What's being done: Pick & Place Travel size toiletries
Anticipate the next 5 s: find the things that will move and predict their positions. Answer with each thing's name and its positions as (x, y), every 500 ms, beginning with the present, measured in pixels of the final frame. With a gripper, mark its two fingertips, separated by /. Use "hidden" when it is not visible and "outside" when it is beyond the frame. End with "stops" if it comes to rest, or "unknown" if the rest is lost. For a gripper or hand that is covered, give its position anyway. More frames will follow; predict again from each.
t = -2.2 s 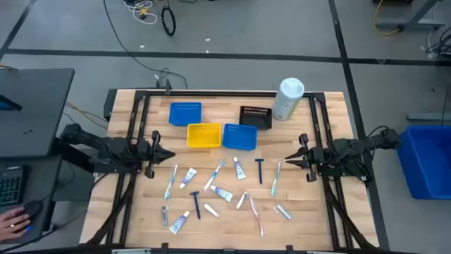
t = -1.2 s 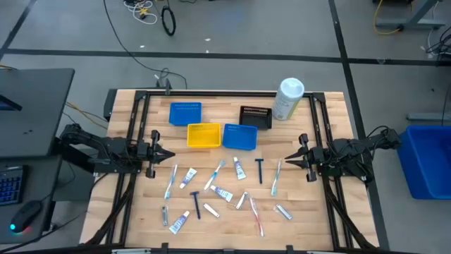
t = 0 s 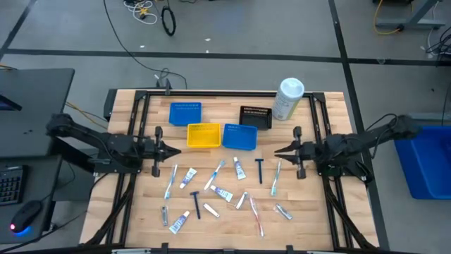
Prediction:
robot's left gripper: (182, 152)/(182, 152) (192, 169)/(192, 169) (199, 182)/(199, 182) (199, 197)/(199, 197) (206, 196)/(206, 196) (213, 187)/(213, 187) (203, 201)/(203, 201) (201, 193)/(200, 196) (197, 200)/(192, 206) (198, 202)/(194, 206) (199, 201)/(198, 202)
robot's right gripper: (273, 155)/(273, 153) (256, 163)/(256, 161) (247, 172)/(247, 169) (249, 181)/(248, 179) (249, 181)/(248, 179) (249, 181)/(248, 179) (249, 181)/(248, 179) (249, 181)/(248, 179) (247, 176)/(246, 174) stops

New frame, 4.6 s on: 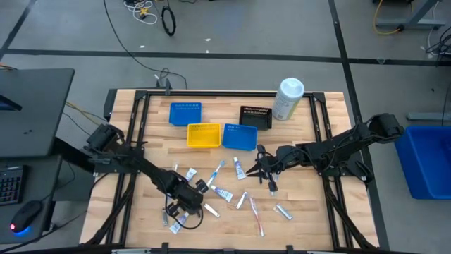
dark blue razor: (197, 204) hidden hidden hidden hidden hidden (189, 114) stops
robot's left gripper: (197, 203)/(195, 205) (198, 201)/(197, 203) (198, 186)/(198, 188) (193, 139)/(193, 141) (187, 117)/(187, 118) (187, 111)/(187, 112) (184, 111)/(185, 113) (186, 111)/(187, 113) (185, 109)/(186, 113) (190, 110)/(192, 113) (194, 150)/(194, 154)

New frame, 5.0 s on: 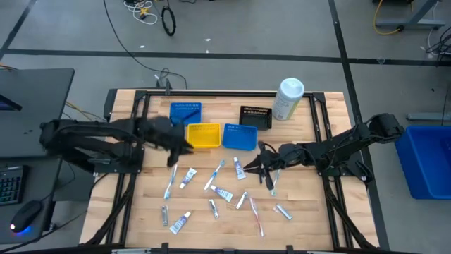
small toothpaste tube: (188, 178) (188, 178) (188, 178) (188, 178) (202, 171) (212, 152) (206, 132) (205, 137) stops
robot's left gripper: (194, 150)/(194, 154) (191, 174)/(192, 181) (184, 173)/(189, 181) (185, 175)/(188, 181) (197, 173)/(198, 177) (215, 147)/(217, 151) (204, 132)/(205, 135) (201, 135)/(203, 141) (208, 128)/(210, 135) (199, 144)/(200, 151) (197, 164)/(196, 172)
robot's right gripper: (244, 170)/(243, 168) (244, 166)/(244, 164) (245, 167)/(245, 165) (245, 167)/(245, 165) (245, 167)/(245, 165) (245, 167)/(245, 165) (245, 156)/(245, 155) (245, 156)/(245, 154) (245, 159)/(246, 153) (246, 163)/(248, 154) (246, 162)/(248, 155)

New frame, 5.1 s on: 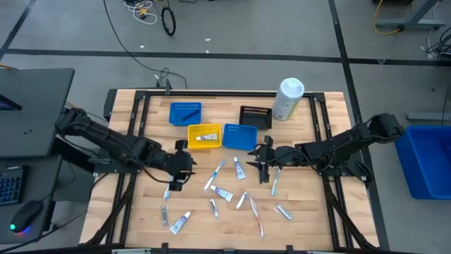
green and white toothbrush: (276, 179) (276, 179) (276, 179) (276, 179) (276, 179) (271, 179) hidden hidden hidden (243, 137) (242, 137)
robot's left gripper: (197, 164)/(196, 172) (197, 167)/(197, 174) (202, 166)/(203, 174) (203, 162)/(204, 169) stops
robot's right gripper: (246, 162)/(247, 155) (246, 163)/(248, 154) (256, 183)/(253, 175) (278, 184)/(274, 175) (276, 183)/(274, 178) (270, 185)/(270, 185) (242, 143)/(242, 142) (238, 137)/(238, 136) (238, 141)/(237, 139) (236, 140)/(235, 134) (237, 162)/(236, 152)

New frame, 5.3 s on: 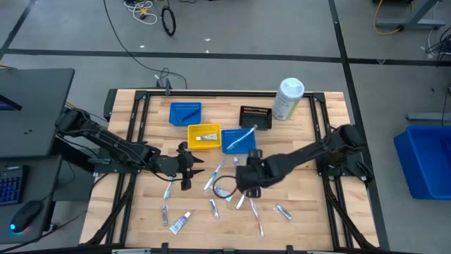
robot's left gripper: (204, 162)/(205, 170) (210, 150)/(212, 158) (210, 150)/(212, 158) (208, 146)/(211, 153) (207, 147)/(209, 154) (207, 148)/(209, 156) (207, 148)/(209, 156) (208, 152)/(210, 160) stops
robot's right gripper: (246, 177)/(247, 166) (256, 186)/(261, 177) (262, 181)/(269, 174) (264, 177)/(273, 169) (254, 176)/(265, 169) (237, 198)/(237, 187) (244, 205)/(240, 194) (242, 201)/(240, 197) (242, 175)/(241, 173) (258, 118)/(259, 116) (259, 112)/(261, 110)

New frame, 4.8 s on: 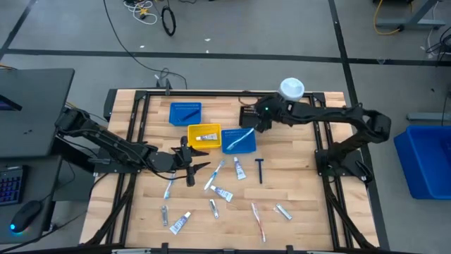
silver nail clipper: hidden (261, 111) (258, 118) stops
robot's left gripper: (209, 154)/(210, 162) (209, 150)/(211, 157) (209, 149)/(211, 157) (209, 149)/(211, 157) (209, 152)/(211, 159) (205, 154)/(208, 161) (206, 156)/(208, 162) (207, 157)/(209, 164) (206, 157)/(208, 164) (213, 160)/(214, 168) (225, 170)/(225, 178)
robot's right gripper: (258, 112)/(259, 110) (259, 114)/(260, 112) (258, 114)/(262, 110) (250, 120)/(255, 113) (236, 146)/(239, 139) (241, 162)/(242, 154) (243, 162)/(244, 156) (243, 160)/(244, 154) (242, 160)/(244, 154) (241, 159)/(242, 153) (250, 172)/(252, 167)

